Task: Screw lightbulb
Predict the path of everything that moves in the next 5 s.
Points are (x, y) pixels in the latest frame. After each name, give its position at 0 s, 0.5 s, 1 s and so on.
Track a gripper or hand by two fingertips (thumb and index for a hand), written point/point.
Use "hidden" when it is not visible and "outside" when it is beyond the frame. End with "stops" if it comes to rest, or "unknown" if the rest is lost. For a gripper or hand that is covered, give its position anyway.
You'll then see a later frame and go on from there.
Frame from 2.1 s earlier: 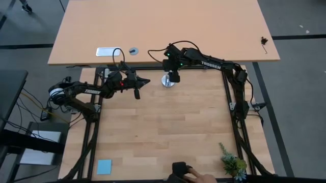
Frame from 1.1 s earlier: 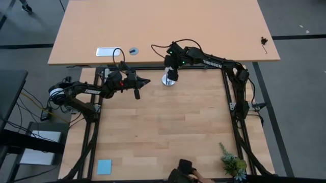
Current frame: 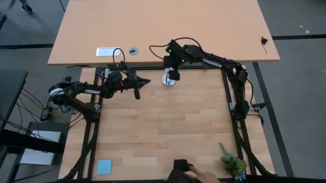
human hand: (185, 173)/(191, 167) (184, 176)/(190, 170) (184, 178)/(190, 173) (183, 179)/(189, 174) (184, 175)/(192, 169) (185, 173)/(191, 166) (189, 177)/(194, 171) (191, 177)/(194, 172) (188, 171)/(191, 166) (192, 175)/(195, 170) (186, 174)/(191, 169)

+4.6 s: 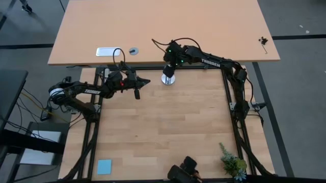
human hand: (193, 176)/(196, 172) (184, 174)/(190, 169) (182, 175)/(189, 169) (183, 176)/(191, 171) (184, 178)/(193, 174) (187, 177)/(193, 172) (190, 175)/(194, 170) (191, 180)/(195, 175) (190, 175)/(193, 170) (190, 174)/(193, 169) (191, 177)/(195, 173)

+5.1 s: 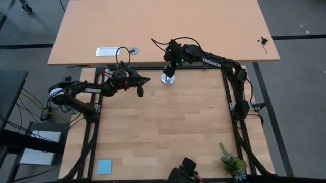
robot's right gripper: (167, 70)/(171, 65) (170, 71)/(171, 70) (172, 69)/(172, 69) (177, 75)/(177, 75) (179, 84)/(179, 84) (178, 90)/(178, 90) (177, 91)/(177, 91) (173, 80)/(174, 79) (169, 72)/(173, 67) (166, 69)/(171, 64) (165, 72)/(171, 66)

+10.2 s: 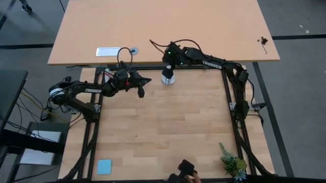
robot's right gripper: (164, 72)/(170, 63) (166, 73)/(172, 66) (168, 73)/(170, 66) (167, 73)/(169, 66) (168, 72)/(173, 65) (169, 73)/(170, 66) (170, 74)/(170, 67) (167, 73)/(170, 66) (169, 72)/(174, 63) (168, 74)/(174, 66) (173, 75)/(172, 67)

